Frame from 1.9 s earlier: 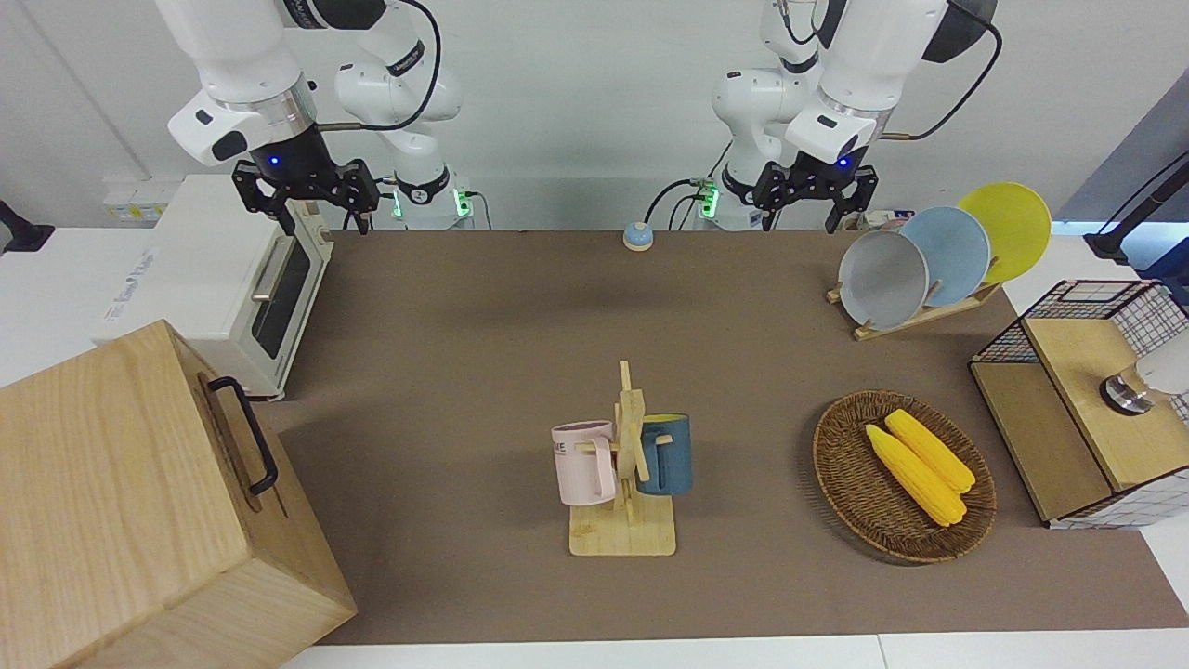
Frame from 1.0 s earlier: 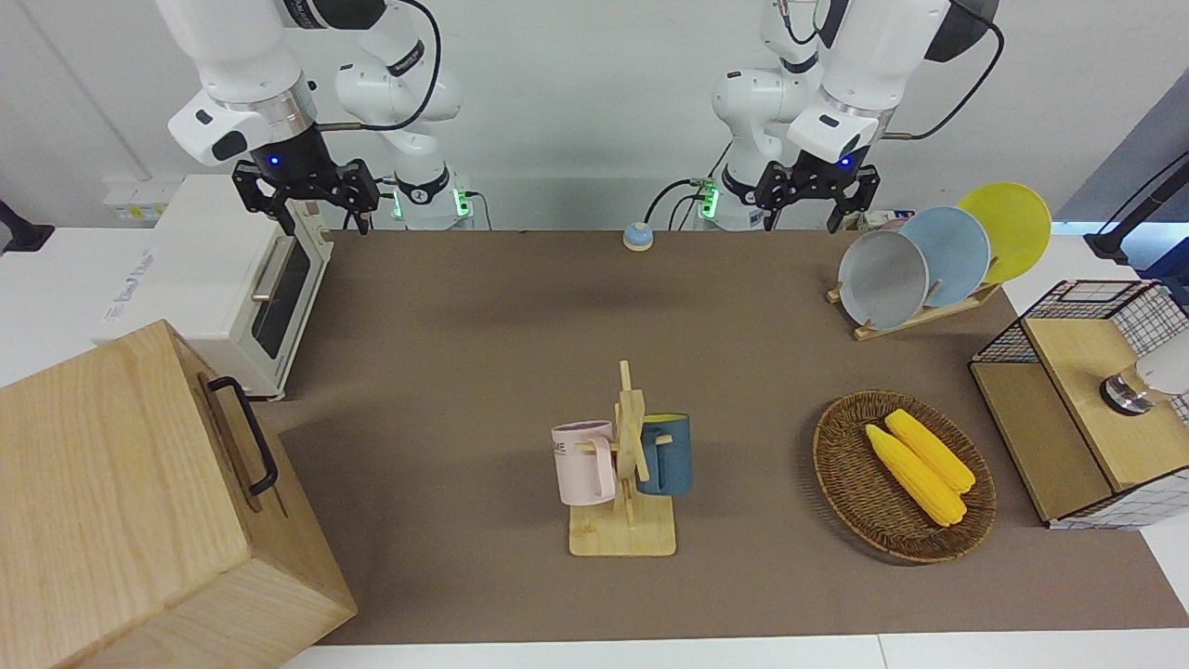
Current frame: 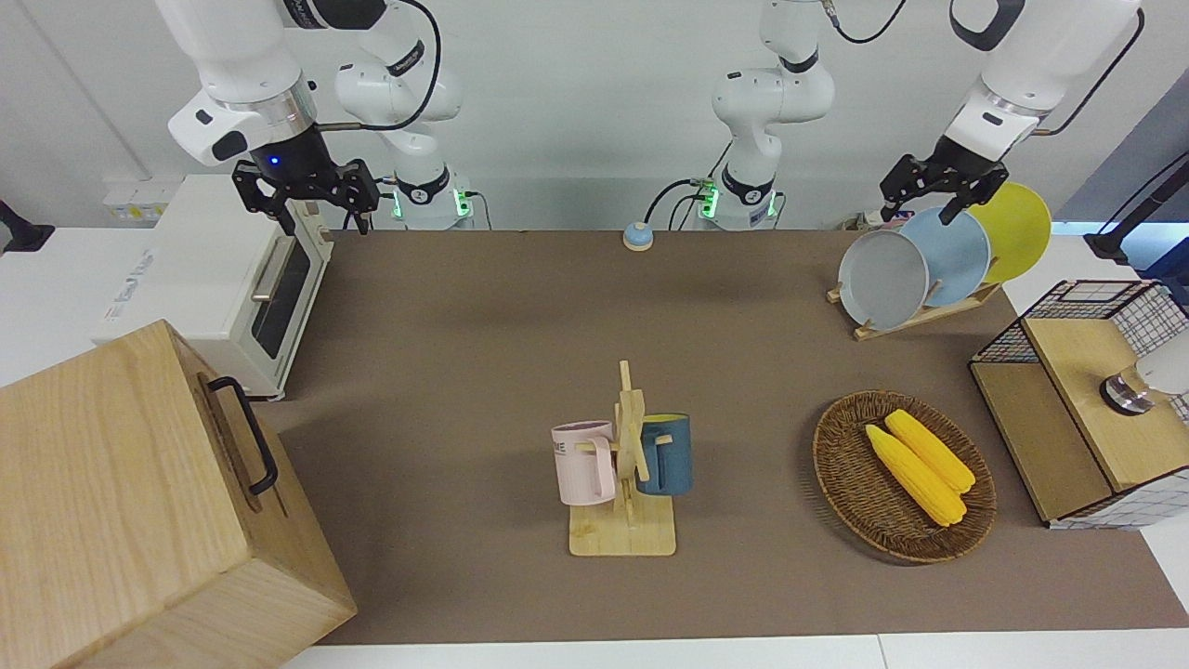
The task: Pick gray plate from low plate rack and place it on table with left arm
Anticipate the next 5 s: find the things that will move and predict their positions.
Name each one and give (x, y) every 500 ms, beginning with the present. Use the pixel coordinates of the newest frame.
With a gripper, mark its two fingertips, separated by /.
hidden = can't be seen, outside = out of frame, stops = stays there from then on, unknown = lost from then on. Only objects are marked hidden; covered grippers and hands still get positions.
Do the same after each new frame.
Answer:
right gripper: (884, 219)/(944, 223) (904, 216)/(963, 219) (904, 227)/(964, 227) (897, 240)/(955, 238) (889, 249)/(945, 246) (883, 258)/(938, 254) (878, 267)/(932, 262) (878, 271)/(925, 265) (886, 271)/(913, 268) (895, 271)/(902, 271) (904, 257)/(909, 257)

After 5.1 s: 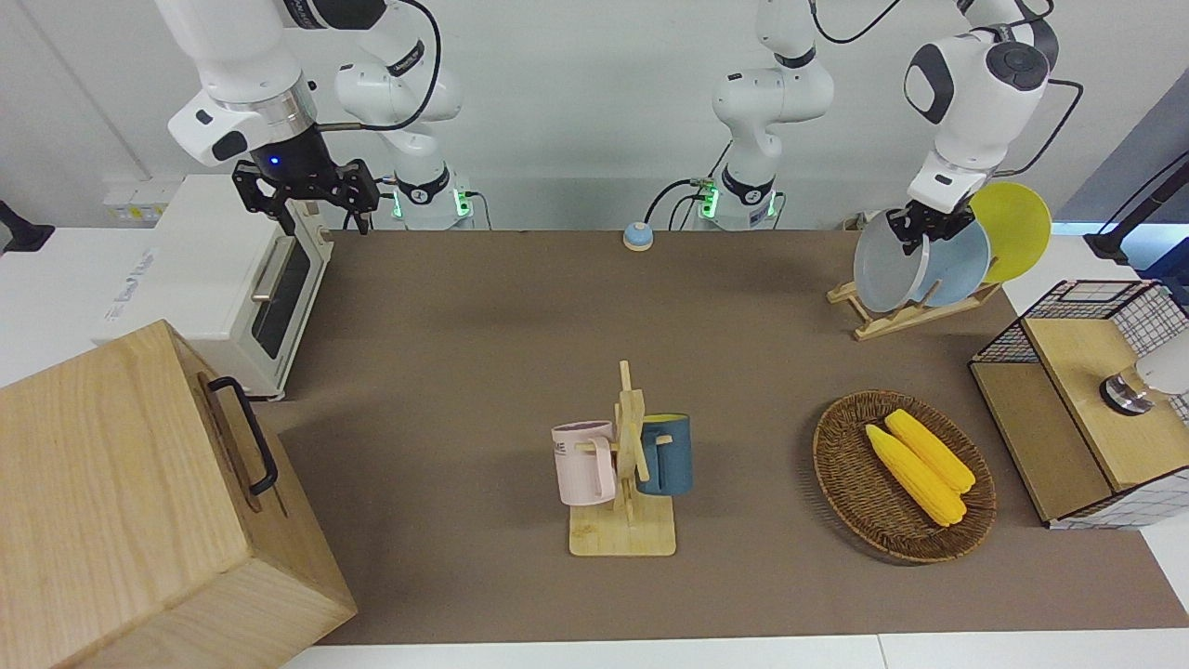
gray plate: (890, 260) (874, 239) (826, 234) (794, 237) (775, 245) (755, 254) (750, 264) (752, 275) (754, 287) (752, 296) (750, 304)
right gripper: (905, 255)/(910, 255) (889, 234)/(895, 234) (843, 227)/(848, 227) (812, 230)/(817, 231) (793, 238)/(797, 240) (774, 246)/(778, 250) (769, 257)/(772, 261) (770, 269)/(774, 273) (772, 281)/(776, 285) (771, 290)/(774, 294) (769, 294)/(780, 299)

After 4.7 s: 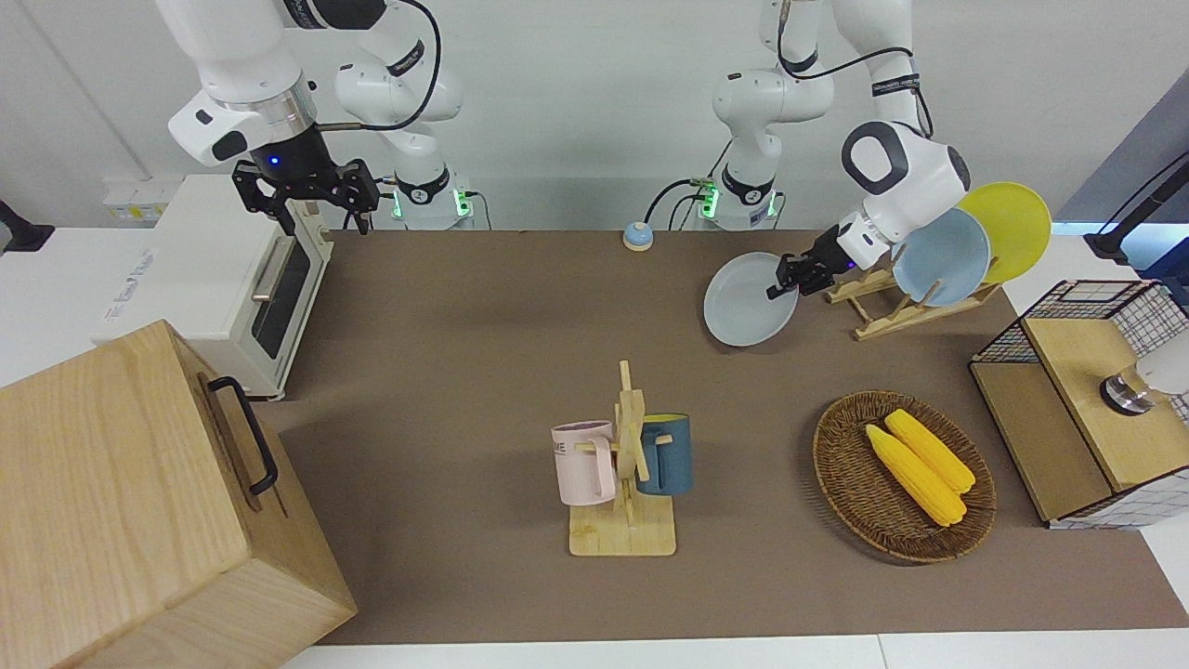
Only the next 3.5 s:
gray plate: (750, 299) (750, 307) (750, 316) stops
right gripper: (769, 294)/(773, 297) (770, 294)/(786, 301) (770, 294)/(799, 305) (772, 293)/(813, 307) (786, 278)/(834, 289) (800, 263)/(854, 270) (814, 243)/(872, 244) (825, 227)/(886, 223)

